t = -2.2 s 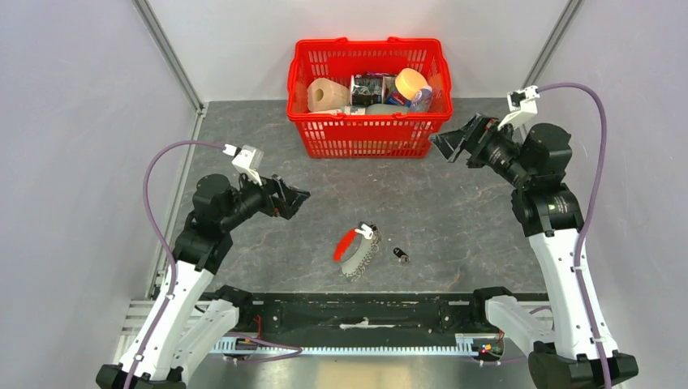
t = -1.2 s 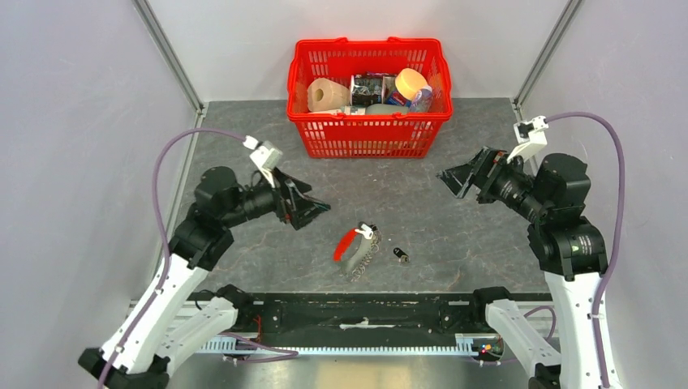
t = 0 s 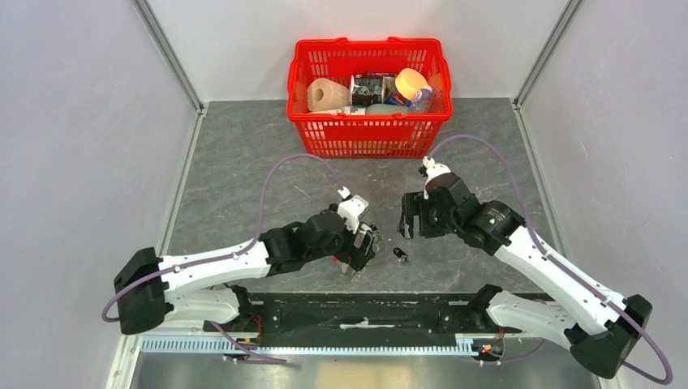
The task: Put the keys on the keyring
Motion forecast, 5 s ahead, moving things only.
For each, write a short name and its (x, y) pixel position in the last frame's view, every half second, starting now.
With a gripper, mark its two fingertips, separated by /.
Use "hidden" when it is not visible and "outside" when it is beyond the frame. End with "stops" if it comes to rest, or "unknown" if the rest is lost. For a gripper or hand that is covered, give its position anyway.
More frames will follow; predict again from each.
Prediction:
robot's left gripper: (351, 234)/(373, 252) (362, 234)/(377, 248) (361, 234)/(361, 234) (353, 236)/(353, 236) (354, 235)/(354, 235) (353, 237)/(353, 237) (353, 239)/(353, 239) (351, 242)/(351, 242) stops
robot's right gripper: (401, 227)/(426, 223) (412, 233)/(432, 231) (398, 237)/(407, 236) (378, 235)/(386, 235) (374, 235)/(383, 235) (373, 233)/(383, 232) (368, 234)/(379, 232) (369, 236)/(380, 235) (371, 239)/(376, 238) stops

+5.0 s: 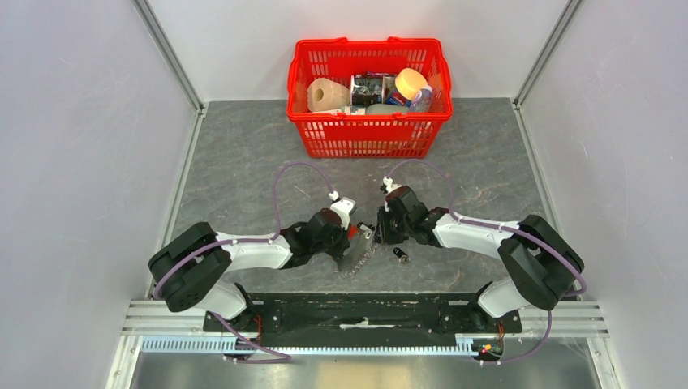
metal keyring holder with red handle: (354, 249) (355, 249) (355, 249) (355, 247) (357, 246) (358, 243) (354, 237) (352, 235) (348, 232) (345, 242) (350, 256)
robot's left gripper: (349, 243)/(349, 243) (349, 244)/(349, 244) (348, 245)/(348, 245) (349, 243)/(349, 243) (348, 234)/(354, 239) (344, 239)/(349, 246) (344, 243)/(349, 250) (346, 234)/(351, 244) (342, 226)/(350, 238) (336, 227)/(344, 239) (335, 235)/(340, 249)
robot's right gripper: (375, 240)/(378, 239) (376, 241)/(378, 241) (375, 244)/(375, 244) (378, 245)/(378, 245) (371, 234)/(371, 234) (365, 230)/(365, 230) (362, 224)/(362, 224) (356, 222)/(356, 222) (347, 220)/(347, 220) (346, 225)/(346, 225) (354, 239)/(354, 239)

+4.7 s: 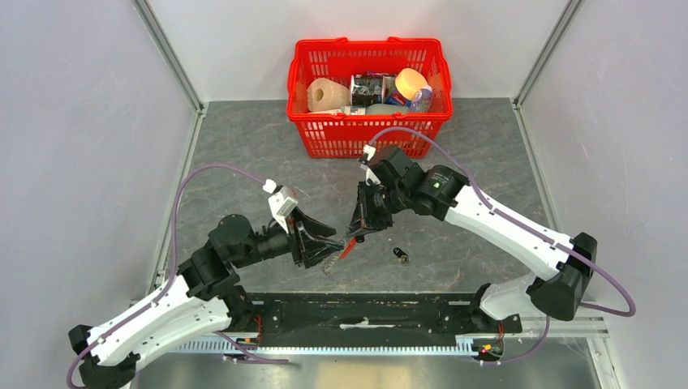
metal keyring holder with red handle: (343, 253) (356, 260) (364, 273) (362, 276) (357, 277) (354, 274) (357, 278) (357, 280) (350, 278) (340, 292) (343, 295)
robot's left gripper: (337, 231)/(343, 244) (334, 239)/(338, 253) (339, 245)/(341, 260) (349, 247)/(348, 263) (351, 250)/(347, 266) (350, 252)/(345, 268) (348, 257)/(346, 263) (349, 258)/(349, 258) (348, 263)/(348, 263) (343, 277)/(343, 277) (343, 282)/(343, 282)
robot's right gripper: (348, 233)/(348, 233) (361, 242)/(361, 242) (368, 257)/(368, 257) (362, 262)/(362, 262) (358, 259)/(358, 259) (353, 253)/(353, 253) (349, 253)/(349, 253) (350, 255)/(350, 255) (358, 260)/(359, 251) (364, 265)/(365, 253) (369, 267)/(369, 258)

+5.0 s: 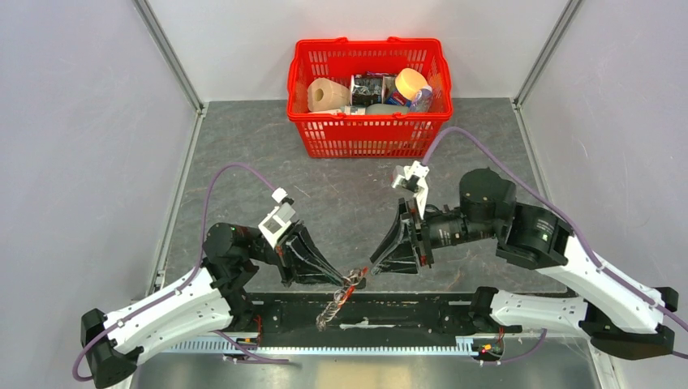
metal keyring holder with red handle: (343, 296) (349, 292) (349, 292) (345, 292) (342, 292) (352, 282) (361, 272) (353, 281) (350, 276) (347, 268) (350, 270)
robot's left gripper: (343, 281)/(343, 281) (346, 278)/(346, 278) (345, 277)/(345, 277) (343, 276)/(343, 276) (342, 276)/(342, 276) (334, 280)/(334, 280) (334, 277)/(323, 296) (343, 263)/(334, 281) (340, 258)/(333, 274) stops
robot's right gripper: (370, 268)/(370, 259) (366, 268)/(367, 261) (354, 263)/(355, 257) (351, 271)/(351, 267) (350, 274)/(350, 274) (352, 271)/(352, 271) (354, 261)/(354, 261) (353, 262)/(353, 262) (349, 254)/(349, 254) stops

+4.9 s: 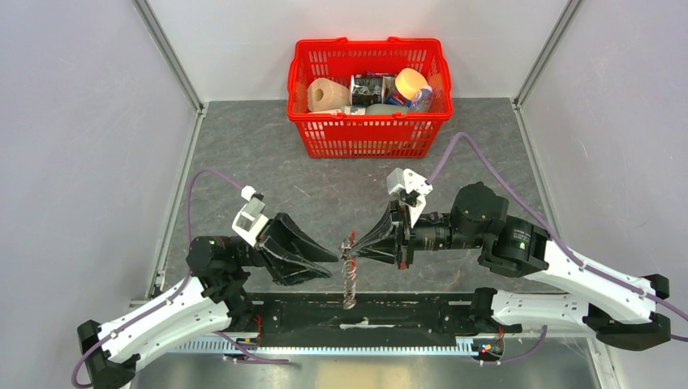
metal keyring holder with red handle: (350, 270) (346, 272) (353, 275) (351, 274) (349, 273) (347, 273) (341, 276) stops
robot's left gripper: (337, 259)/(332, 271) (338, 254)/(334, 265) (338, 253)/(334, 264) (338, 255)/(337, 258) (338, 256)/(338, 256) (338, 257)/(338, 257) (337, 255)/(337, 255) (337, 254)/(337, 254) (334, 246)/(331, 256) stops
robot's right gripper: (348, 250)/(348, 250) (343, 251)/(343, 251) (338, 250)/(338, 250) (337, 250)/(337, 250) (338, 252)/(338, 252) (339, 255)/(339, 255) (338, 257)/(338, 257) (338, 259)/(338, 259) (338, 261)/(338, 261) (342, 254)/(342, 254) (337, 251)/(337, 251)

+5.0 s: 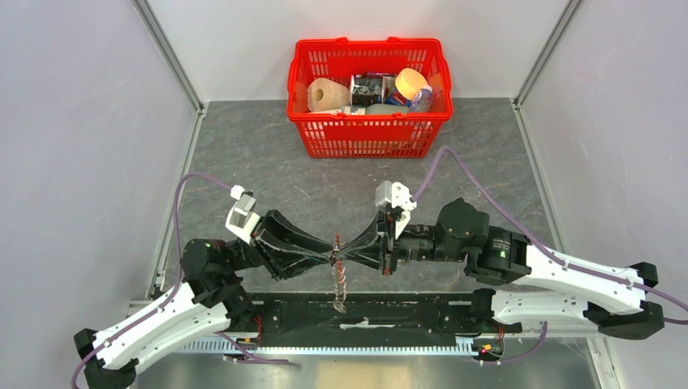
robot's right gripper: (337, 251)/(337, 251) (335, 249)/(335, 249) (334, 251)/(334, 251) (334, 253)/(334, 253) (333, 253)/(333, 253) (330, 253)/(330, 253) (331, 253)/(331, 253) (334, 252)/(334, 248) (360, 242)/(363, 230) (389, 243)/(403, 233) (417, 254)/(426, 252)

